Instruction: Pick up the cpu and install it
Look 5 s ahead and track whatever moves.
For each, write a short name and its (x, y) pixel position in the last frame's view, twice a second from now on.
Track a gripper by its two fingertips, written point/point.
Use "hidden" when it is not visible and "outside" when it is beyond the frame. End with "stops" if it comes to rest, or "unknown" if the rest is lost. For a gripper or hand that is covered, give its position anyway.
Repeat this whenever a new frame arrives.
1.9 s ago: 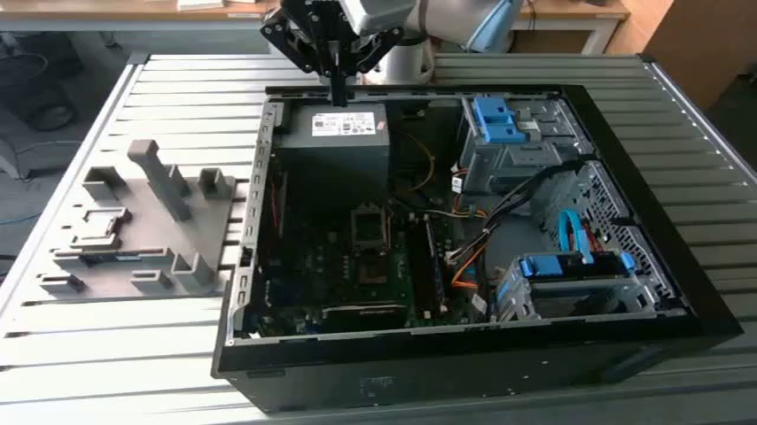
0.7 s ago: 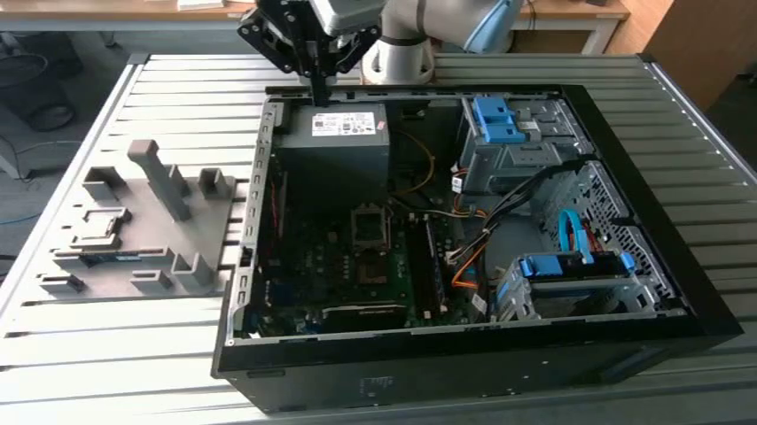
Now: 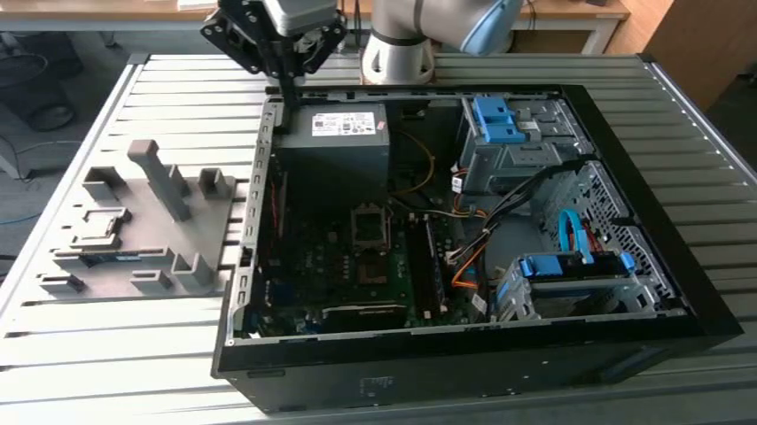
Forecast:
gripper: (294, 106)/(294, 106) (273, 107)/(273, 107) (255, 108)/(255, 108) (239, 109)/(238, 109) (225, 109)/(225, 109) (213, 110)/(213, 110) (198, 111)/(198, 111) (183, 112)/(183, 112) (169, 112)/(169, 112) (157, 113)/(157, 113) (145, 114)/(145, 114)

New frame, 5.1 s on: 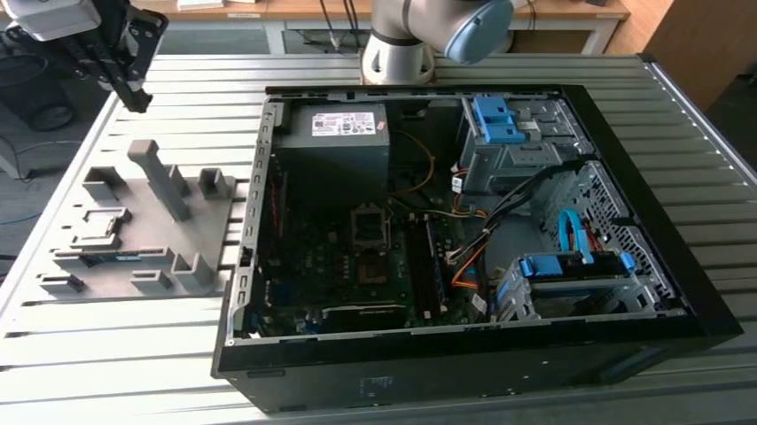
gripper: (143, 114)/(143, 114) (132, 114)/(132, 114) (122, 115)/(122, 115) (110, 116)/(110, 116) (96, 116)/(95, 116) (83, 117)/(83, 117) (71, 118)/(71, 118) (59, 119)/(58, 119) (48, 119)/(48, 119) (38, 120)/(38, 120) (29, 120)/(29, 120)

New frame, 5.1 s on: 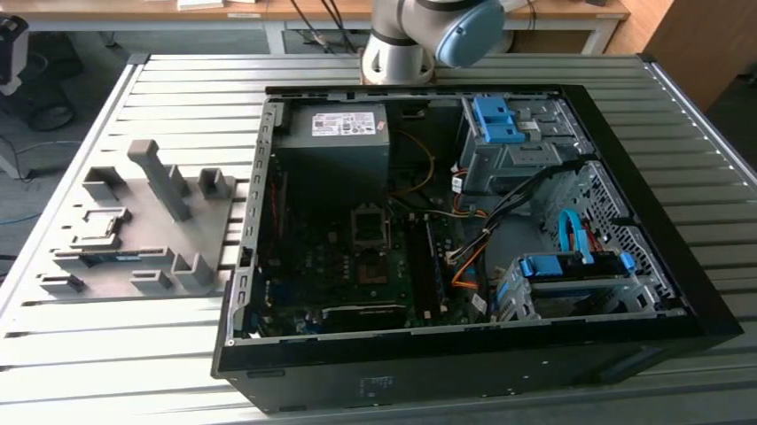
gripper: (27, 121)/(27, 121) (17, 121)/(17, 121) (8, 122)/(8, 122) outside outside outside outside outside outside outside outside

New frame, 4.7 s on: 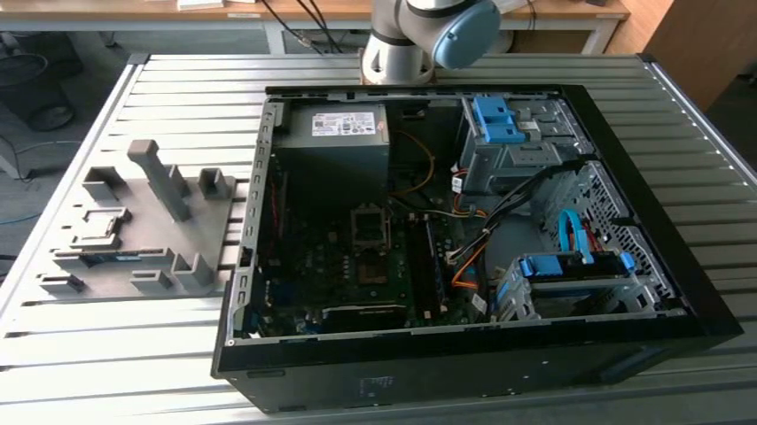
gripper: outside outside outside outside (4, 147)/(4, 147) (23, 151)/(23, 151) (39, 156)/(39, 156) (50, 159)/(50, 159) (61, 162)/(60, 162) (71, 164)/(71, 164) (83, 165)/(83, 165)

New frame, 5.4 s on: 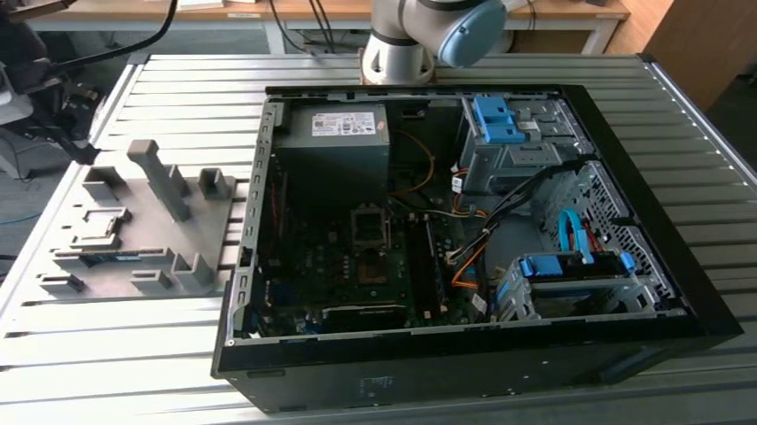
gripper: (92, 166)/(92, 166) (104, 168)/(104, 168) (109, 172)/(109, 172) (101, 176)/(101, 176) (95, 180)/(95, 180) (95, 186)/(95, 186) (95, 188)/(95, 188) (92, 192)/(91, 192) (90, 197)/(90, 197) (91, 202)/(91, 202) (92, 207)/(92, 207)

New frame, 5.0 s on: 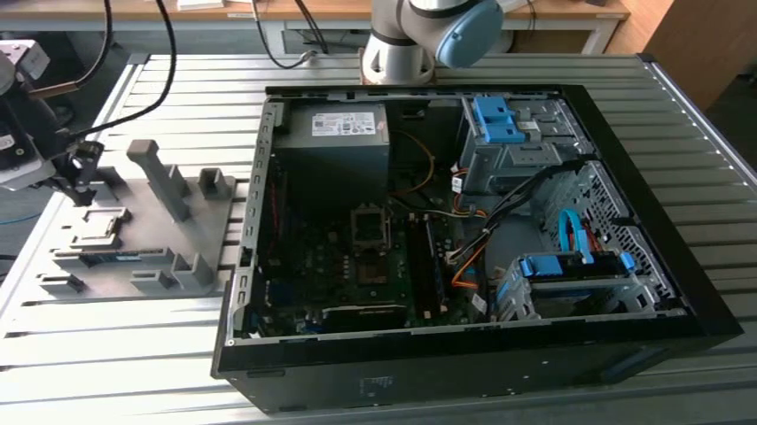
gripper: (92, 207)/(92, 207) (93, 211)/(93, 211) (94, 213)/(94, 213) (94, 214)/(94, 214) (94, 214)/(94, 214) (93, 214)/(93, 214) (93, 216)/(93, 216) (93, 216)/(93, 216) (93, 216)/(93, 216) (100, 216)/(86, 217) (107, 215)/(78, 217)

